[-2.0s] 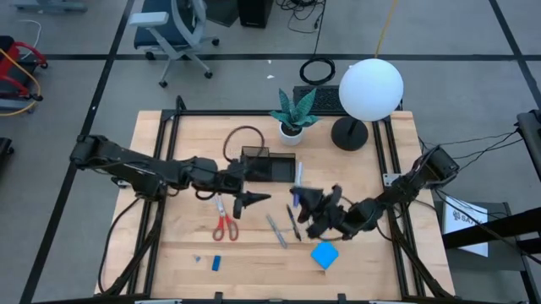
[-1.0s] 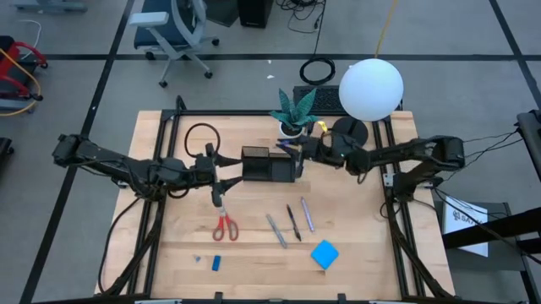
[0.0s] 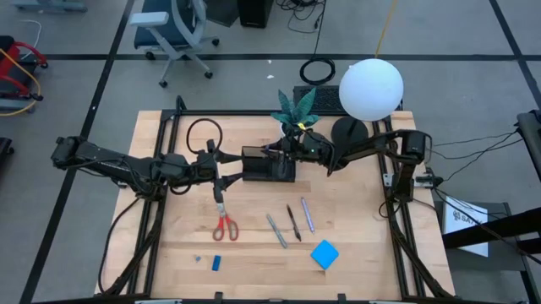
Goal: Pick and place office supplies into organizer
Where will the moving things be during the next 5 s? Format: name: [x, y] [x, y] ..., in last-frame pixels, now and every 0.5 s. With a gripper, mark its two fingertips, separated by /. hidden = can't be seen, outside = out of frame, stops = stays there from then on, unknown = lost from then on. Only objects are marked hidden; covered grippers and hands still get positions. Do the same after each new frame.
robot's left gripper: [244, 158]/[247, 173] [244, 158]/[247, 173] [244, 159]/[247, 174] [246, 167]/[247, 183] stops
robot's right gripper: [260, 149]/[261, 147] [261, 147]/[263, 140] [262, 149]/[264, 142] [272, 161]/[272, 154] [272, 165]/[272, 159] [276, 188]/[275, 182] [291, 190]/[293, 184] [301, 198]/[304, 193] [313, 198]/[317, 195] [310, 202]/[314, 198] [305, 210]/[309, 206]

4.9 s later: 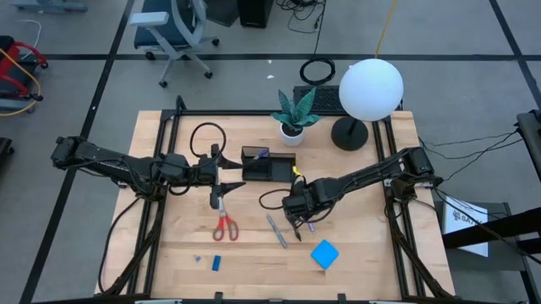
robot's right gripper: [305, 210]/[309, 207] [305, 211]/[308, 207] [304, 211]/[308, 207] [304, 210]/[309, 206] [301, 210]/[307, 204] [310, 213]/[316, 208] [312, 216]/[316, 209] [316, 213]/[319, 206] [319, 210]/[319, 209] [314, 209]/[314, 209] [302, 199]/[302, 198]

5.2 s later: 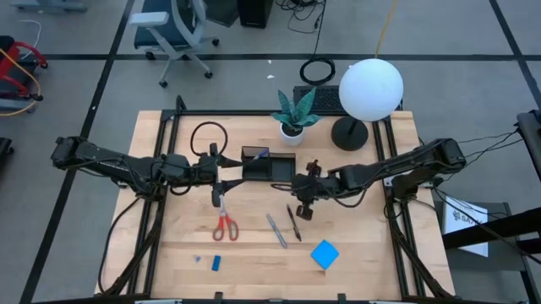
light purple pen: hidden [276, 188] [272, 188] [270, 186] [269, 186] [269, 185] [268, 185] [267, 184] [266, 185] [263, 201] [262, 209]
robot's left gripper: [245, 164]/[247, 180] [245, 164]/[247, 180] [246, 164]/[247, 180] [256, 171]/[256, 187] [262, 173]/[262, 189] [264, 171]/[264, 183] [264, 179]/[264, 181] [264, 178]/[264, 181] [265, 175]/[265, 177] [263, 191]/[262, 193] [262, 197]/[261, 199]
robot's right gripper: [291, 193]/[292, 192] [270, 186]/[270, 185] [266, 183]/[266, 182] [265, 183]/[265, 182] [265, 183]/[265, 182] [265, 183]/[265, 182] [265, 185]/[265, 183] [265, 187]/[265, 181] [275, 204]/[275, 197] [277, 214]/[276, 212] [279, 214]/[277, 214]

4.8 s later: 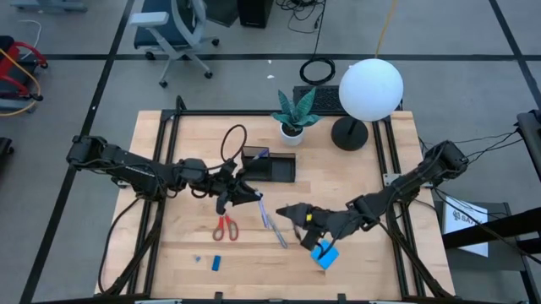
light purple pen: [262, 209] [262, 209] [261, 209] [261, 208] [262, 207] [263, 207] [271, 193] [274, 178] [274, 162] [269, 154] [263, 155]
robot's left gripper: [262, 197]/[261, 198] [261, 198]/[261, 199] [261, 198]/[260, 199] [261, 195]/[260, 197] [261, 197]/[260, 198] [261, 196]/[260, 198] [261, 194]/[256, 204] [245, 168]/[245, 183] [238, 157]/[240, 172] [238, 159]/[240, 174] [240, 162]/[242, 176]
robot's right gripper: [278, 213]/[277, 212] [277, 217]/[275, 217] [274, 221]/[271, 220] [261, 219]/[258, 220] [254, 222]/[253, 222] [254, 222]/[254, 222] [261, 210]/[261, 209] [264, 182]/[264, 181] [262, 162]/[262, 161] [263, 150]/[263, 149] [255, 150]/[255, 149]

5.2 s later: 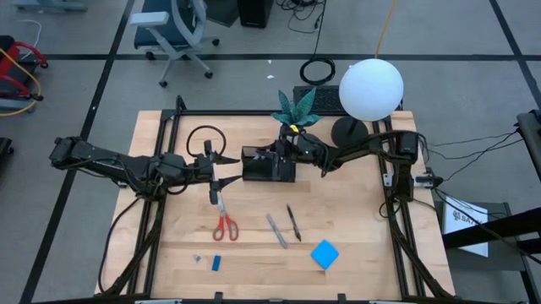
robot's left gripper: [240, 161]/[242, 176] [240, 161]/[243, 176] [241, 166]/[242, 181] [246, 177]/[246, 192] [249, 189]/[248, 202] [261, 201]/[257, 214] [269, 211]/[265, 223] [273, 219]/[267, 230] [272, 222]/[268, 229] stops
robot's right gripper: [255, 149]/[255, 149] [255, 151]/[256, 146] [258, 153]/[259, 148] [265, 158]/[266, 152] [267, 158]/[267, 152] [283, 159]/[283, 153] [289, 163]/[288, 158] stops

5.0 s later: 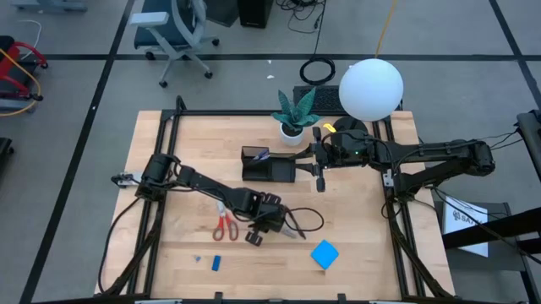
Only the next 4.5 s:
gray marker: [280, 228] [277, 226] [278, 220] [276, 197] [265, 180] [274, 166] [289, 177] [299, 192] stops
robot's left gripper: [271, 224]/[270, 225] [269, 222]/[268, 224] [269, 214]/[269, 216] [267, 195]/[267, 197] [263, 179]/[263, 181] [257, 177]/[257, 178] stops
robot's right gripper: [289, 164]/[289, 158] [289, 163]/[289, 158] [289, 163]/[288, 158] [290, 161]/[290, 156] [294, 157]/[294, 152] [295, 155]/[295, 150] [294, 163]/[294, 150] [294, 164]/[294, 149] [293, 167]/[293, 152] [298, 171]/[297, 158]

